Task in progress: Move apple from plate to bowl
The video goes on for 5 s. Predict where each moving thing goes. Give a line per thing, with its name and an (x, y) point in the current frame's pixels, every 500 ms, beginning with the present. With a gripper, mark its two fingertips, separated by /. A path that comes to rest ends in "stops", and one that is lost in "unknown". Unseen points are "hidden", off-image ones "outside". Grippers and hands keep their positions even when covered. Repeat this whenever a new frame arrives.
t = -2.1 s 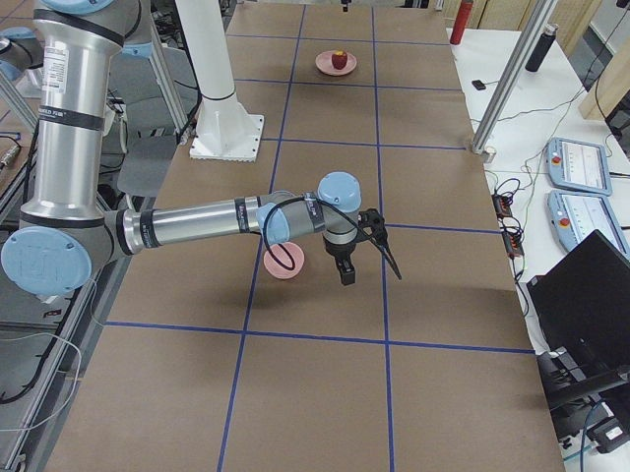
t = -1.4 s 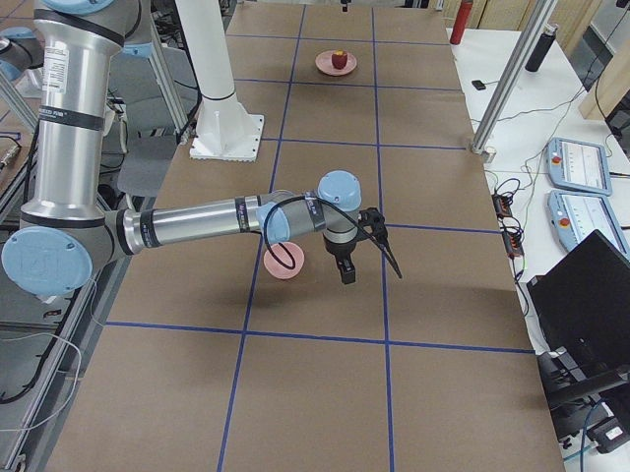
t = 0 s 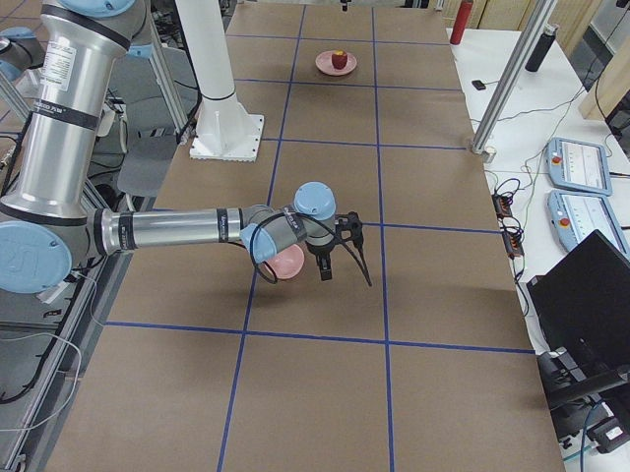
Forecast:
pink bowl: (283, 261) (283, 261) (283, 261) (284, 259) (289, 250) (309, 218) (349, 156) (362, 136) stops
robot's right gripper: (320, 245)/(326, 274) (299, 250)/(305, 277) (291, 260)/(298, 286) (286, 261)/(290, 284) (288, 270)/(288, 275) (307, 236)/(307, 238) (350, 162)/(350, 163) (363, 140)/(363, 140) (363, 142)/(363, 143) (363, 142)/(363, 143) (362, 132)/(360, 143)

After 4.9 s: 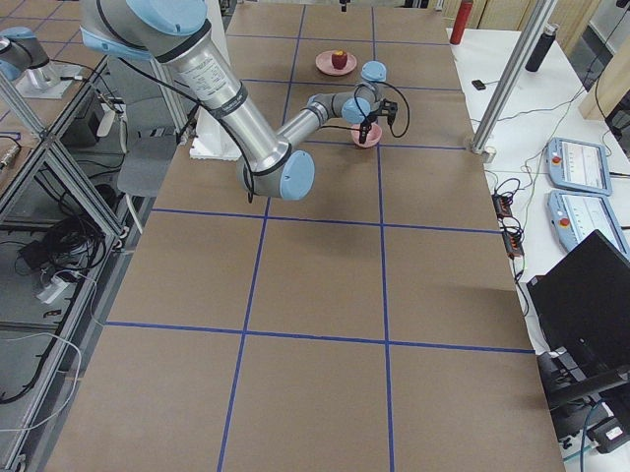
red apple: (340, 60) (340, 60) (340, 60) (340, 60) (340, 60) (341, 60) (345, 61) (348, 62) (351, 79) (355, 109) (359, 118)
robot's left gripper: outside/(342, 8) (343, 11)/(340, 20) (340, 34)/(335, 44) (341, 42)/(335, 52) (344, 46)/(337, 56) (342, 50)/(336, 60) (339, 55)/(334, 63) (342, 57)/(336, 64) (349, 65)/(345, 76) (352, 101)/(349, 112) (361, 116)/(358, 128)
robot's right gripper: (363, 135)/(361, 143) (364, 140)/(360, 161) (353, 181)/(351, 207) (346, 216)/(346, 244) stops

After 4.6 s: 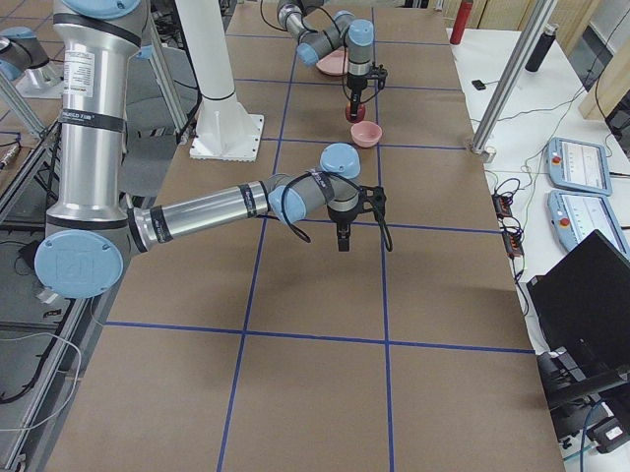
red apple: (355, 113) (360, 118) (364, 123) (367, 128) (368, 132) stops
robot's left gripper: (354, 105)/(351, 116) (361, 117)/(359, 129) (362, 118)/(360, 130) (366, 119)/(364, 131) (367, 119)/(366, 134) (361, 108)/(359, 120) (359, 58)/(352, 70) (359, 20)/(353, 30) (354, 14)/(349, 24) stops
robot's right gripper: (344, 220)/(344, 247) (343, 220)/(344, 248) (343, 222)/(343, 249) (343, 222)/(343, 250) (343, 223)/(343, 251) (343, 224)/(343, 252) (343, 225)/(343, 252) (344, 228)/(344, 255) (341, 246)/(342, 275) (335, 258)/(335, 288) (331, 263)/(330, 293)

